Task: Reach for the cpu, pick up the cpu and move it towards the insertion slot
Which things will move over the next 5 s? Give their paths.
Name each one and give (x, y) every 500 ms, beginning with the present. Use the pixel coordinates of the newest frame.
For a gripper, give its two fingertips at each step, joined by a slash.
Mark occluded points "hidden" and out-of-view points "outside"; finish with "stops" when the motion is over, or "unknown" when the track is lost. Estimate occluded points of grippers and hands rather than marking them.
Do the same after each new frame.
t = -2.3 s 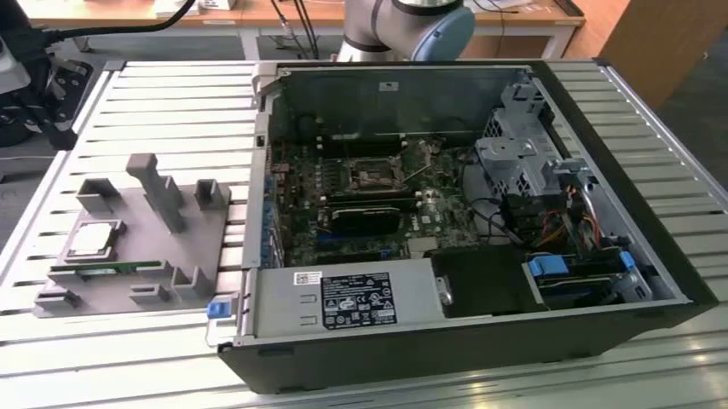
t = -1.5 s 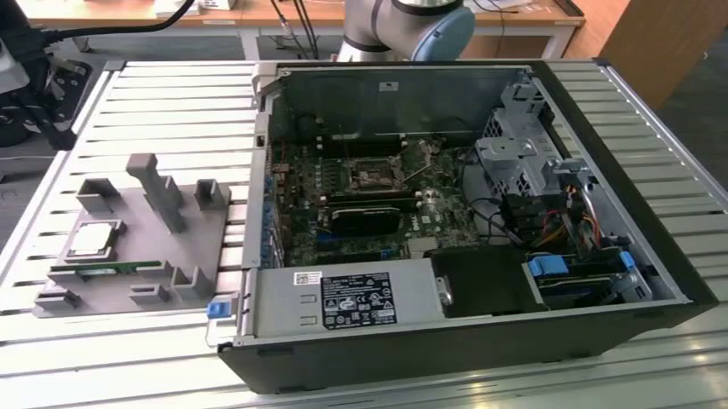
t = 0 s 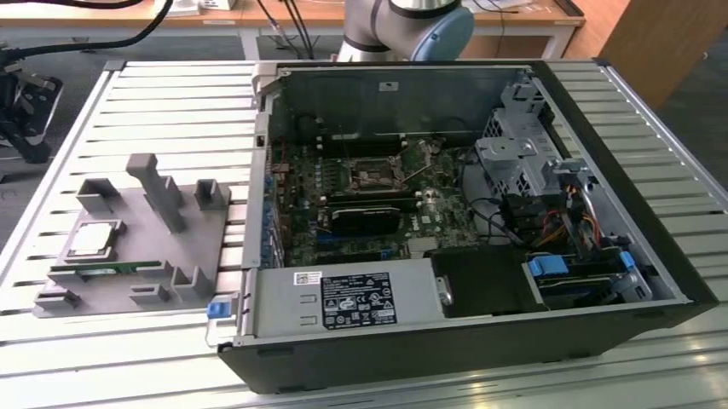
black two-finger gripper: (0, 158)/(41, 159) (0, 171)/(53, 167) (2, 179)/(66, 174) (14, 183)/(78, 178) (18, 188)/(83, 183) (23, 194)/(88, 190) (26, 199)/(90, 195) (30, 203)/(93, 200) (33, 209)/(97, 204) (32, 213)/(101, 209) (34, 217)/(104, 213)

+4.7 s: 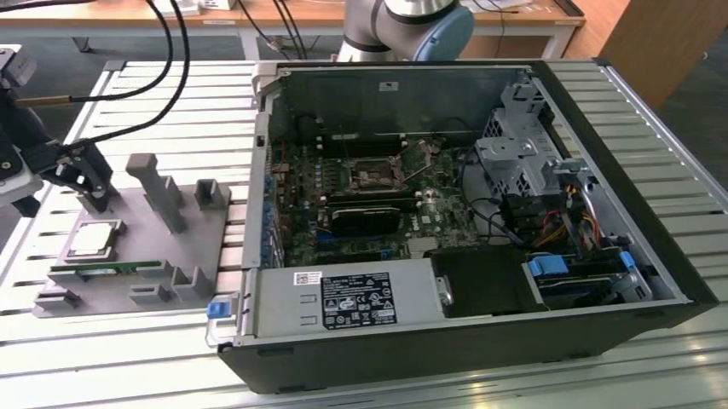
black two-finger gripper: (32, 215)/(102, 210) (35, 218)/(104, 214) (38, 222)/(107, 219) (41, 226)/(110, 222) (45, 230)/(113, 226) (49, 234)/(116, 230) (52, 239)/(119, 234) (55, 240)/(120, 235) (57, 241)/(120, 235) stops

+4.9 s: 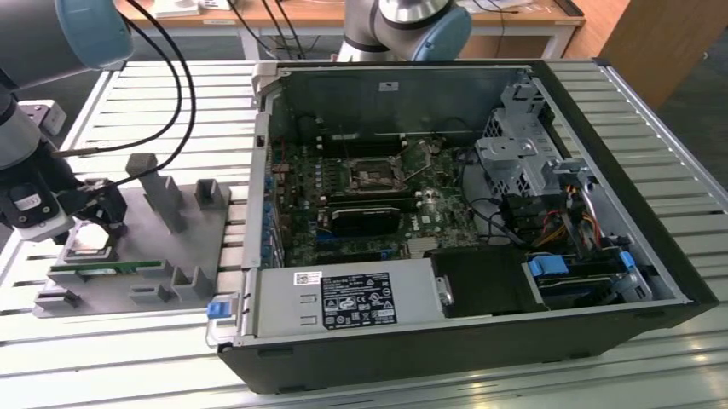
black two-finger gripper: (61, 243)/(121, 236) (65, 244)/(117, 238) (67, 244)/(115, 240) (68, 244)/(114, 240) (69, 244)/(114, 240) (70, 244)/(113, 239) (71, 244)/(111, 238) (71, 243)/(111, 238) (69, 242)/(110, 236) (67, 239)/(107, 234) (64, 237)/(105, 232)

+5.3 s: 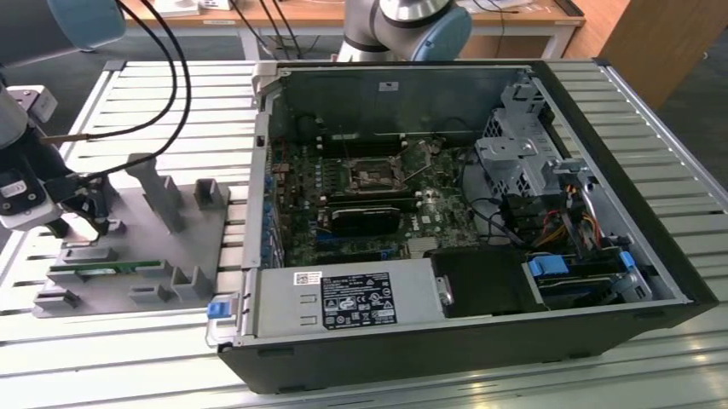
silver square CPU: (82, 229) (79, 227) (77, 225) (75, 223) (72, 221) (71, 219) stops
black two-finger gripper: (63, 235)/(104, 231) (60, 233)/(101, 228) (58, 230)/(99, 226) (55, 228)/(97, 224) (53, 225)/(95, 222) stops

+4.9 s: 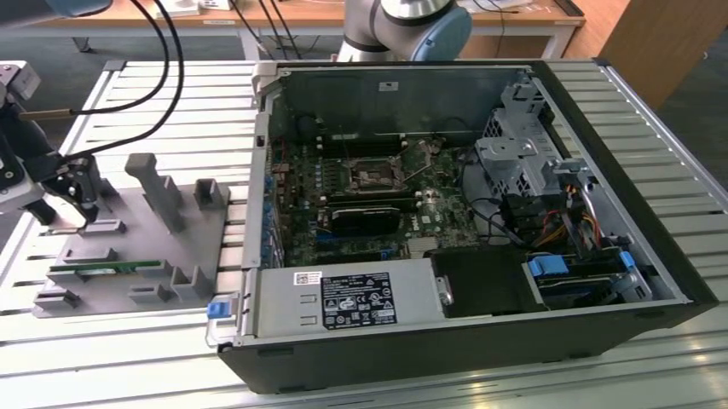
silver square CPU: (68, 217) (67, 216) (65, 214) (64, 213) (63, 211) (61, 210) (61, 209) (59, 208) (57, 206) stops
black two-finger gripper: (49, 223)/(91, 218) (47, 221)/(90, 217) (45, 220)/(89, 216) (44, 218)/(88, 215) (42, 217)/(87, 214) (41, 216)/(85, 212) (40, 215)/(85, 212) (39, 214)/(83, 210) (37, 211)/(82, 208) (34, 209)/(80, 206) (32, 207)/(78, 203)

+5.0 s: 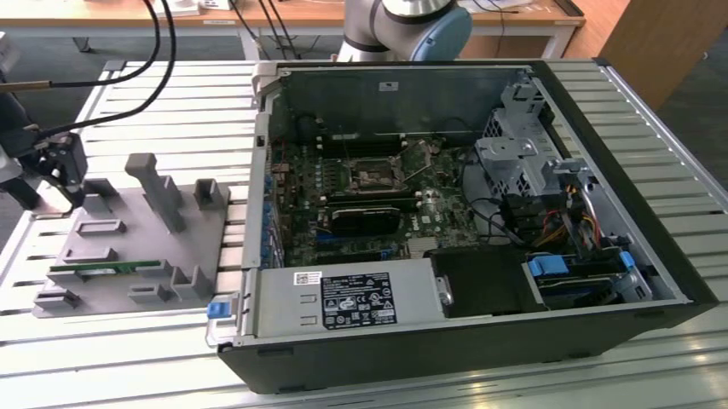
silver square CPU: (53, 202) (51, 199) (48, 197) (44, 194) (40, 190) (36, 186) (31, 181) (27, 177) (23, 172) (16, 164) (10, 158)
black two-finger gripper: (32, 207)/(78, 203) (30, 204)/(76, 201) (26, 202)/(73, 199) (22, 199)/(70, 195) (17, 194)/(66, 191) (13, 189)/(62, 186) (9, 185)/(58, 182) (5, 180)/(54, 177) (1, 175)/(50, 172) (0, 167)/(44, 165) (0, 161)/(39, 159)

